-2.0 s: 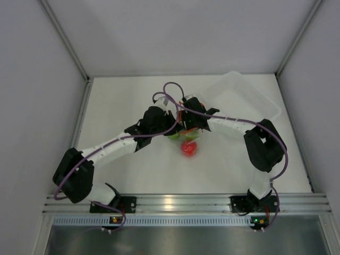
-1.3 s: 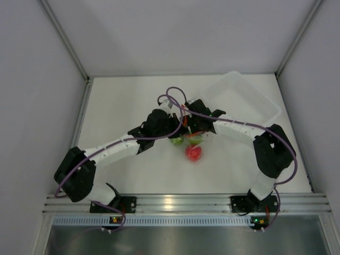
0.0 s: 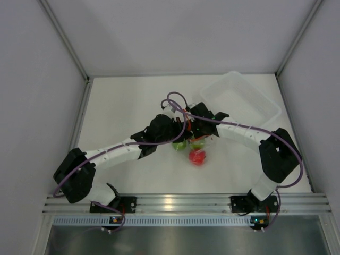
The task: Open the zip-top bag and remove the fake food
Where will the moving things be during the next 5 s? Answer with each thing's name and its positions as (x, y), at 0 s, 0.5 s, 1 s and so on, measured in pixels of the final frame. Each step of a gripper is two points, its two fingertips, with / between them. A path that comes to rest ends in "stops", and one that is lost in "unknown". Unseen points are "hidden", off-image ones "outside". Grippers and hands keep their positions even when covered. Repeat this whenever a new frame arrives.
clear zip-top bag with orange zipper: (193, 140) (192, 141) (194, 141) (197, 140) (199, 138) (200, 140) (202, 140) (202, 140) (202, 139) (201, 138) (199, 136)
red fake fruit: (197, 156) (196, 157) (196, 157) (199, 157) (203, 155) (206, 156) (210, 156) (211, 154) (211, 154) (210, 152) (209, 150)
bright green fake apple: (198, 142) (197, 143) (198, 142) (201, 141) (201, 139) (201, 139) (198, 137) (197, 136) (195, 131) hidden hidden
darker green fake lime: (180, 143) (179, 144) (179, 144) (183, 143) (193, 141) (201, 141) (202, 140) (201, 140) (202, 138) (199, 137) (199, 135)
robot's left gripper: (191, 134)/(191, 134) (189, 136)/(189, 136) (189, 135)/(189, 135) (193, 135)/(193, 135) (190, 132)/(190, 132) (180, 135)/(180, 135) (187, 137)/(187, 137) (186, 136)/(186, 136) (185, 136)/(185, 136) (187, 135)/(187, 135) (184, 136)/(184, 136)
robot's right gripper: (189, 141)/(203, 135) (188, 144)/(201, 137) (190, 141)/(200, 137) (194, 140)/(205, 135) (194, 135)/(207, 130) (194, 136)/(206, 131) (189, 131)/(201, 126) (187, 127)/(201, 123) (187, 126)/(200, 122) (183, 123)/(197, 118) (187, 122)/(201, 117)

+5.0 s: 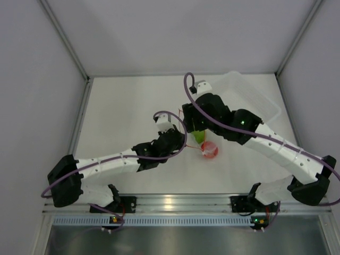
clear zip-top bag with orange zipper: (199, 135) (196, 135) (177, 127) (171, 132) (174, 137) (183, 138) (200, 135) (204, 135) (203, 136) (199, 136) (196, 137)
red fake fruit: (209, 150) (208, 149) (175, 145) (160, 148) (160, 152) (170, 153) (190, 156) (195, 156) stops
bright green fake apple: hidden (240, 99) (242, 107) (242, 110) stops
darker green fake lime: (199, 135) (199, 134) (169, 131) (159, 134) (162, 137) (171, 138) (190, 140) (194, 140) stops
robot's left gripper: (184, 136)/(184, 136) (184, 137)/(184, 137) (166, 121)/(166, 121) (169, 125)/(169, 125) (179, 131)/(179, 131) (189, 129)/(189, 129) (202, 126)/(202, 126) (195, 125)/(195, 125) (192, 128)/(192, 128) (189, 131)/(189, 131) (186, 132)/(186, 132)
robot's right gripper: (186, 121)/(200, 116) (218, 94)/(233, 93) (241, 102)/(253, 105) (235, 105)/(252, 109) (226, 94)/(241, 98) (192, 123)/(195, 123) (205, 122)/(207, 122) (224, 123)/(225, 123) (219, 119)/(219, 119) (191, 122)/(192, 122) (190, 126)/(191, 126)

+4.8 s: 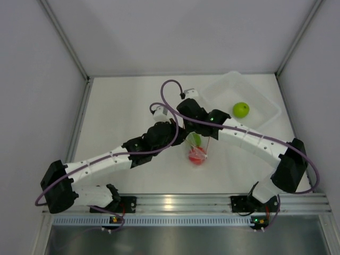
clear zip-top bag with orange zipper: (197, 137) (194, 138) (192, 139) (191, 139) (190, 140) (190, 141) (190, 141) (192, 140) (194, 139) (196, 138) (197, 137)
red fake fruit: (197, 156) (195, 156) (194, 156) (194, 156) (193, 156) (194, 157) (195, 158) (196, 158) (199, 157) (203, 154) (206, 151)
darker green fake lime: (194, 140) (194, 141) (193, 143) (191, 144) (189, 144) (187, 146) (188, 145) (191, 143) (193, 142) hidden hidden
robot's left gripper: (188, 132)/(188, 132) (184, 132)/(184, 132) (182, 134)/(182, 134) (180, 135)/(180, 135) (179, 135)/(179, 135) (178, 134)/(178, 134) (178, 134)/(178, 134) (182, 133)/(182, 133) (181, 132)/(181, 132) (178, 135)/(178, 135) (178, 136)/(178, 136)
robot's right gripper: (189, 123)/(189, 123) (193, 133)/(193, 133) (190, 136)/(192, 135) (184, 137)/(190, 135) (181, 139)/(191, 136) (179, 143)/(192, 139) (181, 143)/(192, 139) (184, 141)/(196, 137) (187, 138)/(199, 134) (189, 136)/(201, 132) (183, 132)/(196, 128)

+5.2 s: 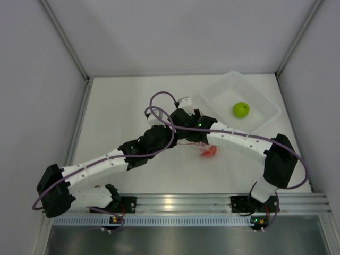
clear zip-top bag with orange zipper: (198, 136) (197, 136) (196, 137) (195, 136) (190, 134) (176, 130) (170, 128) (176, 129) (182, 129) (186, 130) (184, 133)
red fake fruit: (208, 149) (206, 150) (206, 152) (205, 152) (202, 151) (184, 146) (172, 146) (175, 148) (178, 148) (182, 149) (178, 149)
bright green fake apple: (241, 110) (241, 110) (241, 110) (241, 110) hidden (244, 109) (248, 108) (246, 108) hidden (245, 107) (245, 107)
darker green fake lime: hidden hidden hidden (187, 120) (202, 107) (232, 98) (231, 101) (227, 101) hidden (228, 100) (228, 100)
robot's left gripper: (179, 136)/(179, 136) (178, 134)/(178, 134) (181, 134)/(181, 134) (180, 134)/(180, 134) (177, 132)/(177, 132) (160, 124)/(160, 124) (164, 122)/(164, 122) (173, 121)/(173, 121) (184, 122)/(184, 122) (185, 123)/(185, 123) (175, 120)/(175, 120)
robot's right gripper: (183, 131)/(196, 127) (181, 131)/(193, 126) (180, 122)/(193, 118) (178, 121)/(191, 117) (201, 97)/(214, 95) (232, 100)/(244, 103) (226, 92)/(243, 97) (214, 91)/(221, 93) (185, 110)/(186, 110) (186, 120)/(187, 120) (205, 123)/(205, 123)

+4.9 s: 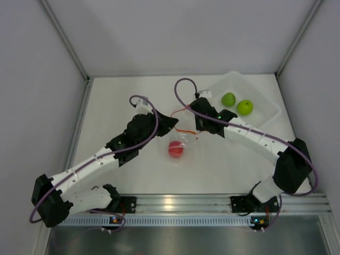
clear zip-top bag with orange zipper: (183, 133) (191, 134) (201, 131) (208, 138) (204, 148) (198, 153) (194, 157) (191, 158) (185, 156) (184, 154) (187, 155)
red fake fruit: (176, 149) (186, 151) (189, 152) (199, 154) (198, 163) (199, 166) (194, 167) (191, 167) (184, 161) (183, 160) (189, 156)
robot's left gripper: (177, 120)/(177, 120) (177, 125)/(177, 125) (191, 119)/(191, 119) (203, 117)/(203, 117) (196, 134)/(196, 134) (189, 141)/(189, 141) (182, 139)/(182, 139) (178, 142)/(178, 142) (175, 142)/(175, 142) (174, 140)/(174, 140) (176, 138)/(176, 138)
robot's right gripper: (201, 123)/(201, 123) (215, 119)/(215, 119) (220, 122)/(220, 122) (218, 133)/(219, 133) (204, 147)/(204, 146) (196, 160)/(199, 158) (193, 168)/(200, 163) (188, 174)/(201, 163) (180, 169)/(193, 159) (179, 165)/(191, 156) (181, 159)/(194, 150)

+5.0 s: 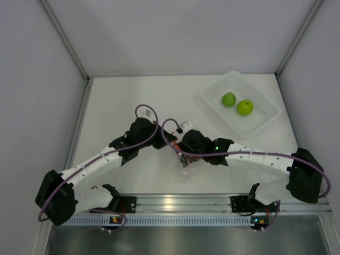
clear zip-top bag with orange zipper: (186, 156) (191, 150) (195, 146) (197, 142) (198, 138) (201, 139) (201, 139) (203, 136) (202, 137) (197, 136) (192, 138)
red fake fruit: (189, 156) (190, 152) hidden (190, 145) hidden hidden hidden (196, 145) (193, 145) (190, 140) hidden
robot's left gripper: (176, 138)/(176, 138) (177, 136)/(177, 136) (179, 136)/(179, 136) (180, 134)/(180, 134) (178, 132)/(178, 132) (184, 139)/(184, 139) (181, 137)/(181, 137) (180, 132)/(180, 132) (180, 138)/(180, 138) (177, 137)/(177, 137) (173, 137)/(173, 137)
robot's right gripper: (181, 159)/(194, 150) (185, 154)/(199, 146) (184, 148)/(199, 140) (182, 143)/(197, 137) (184, 144)/(200, 137) (192, 140)/(209, 135) (188, 141)/(204, 136) (187, 145)/(203, 140) (184, 143)/(200, 139) (181, 137)/(198, 135) (180, 142)/(196, 139)

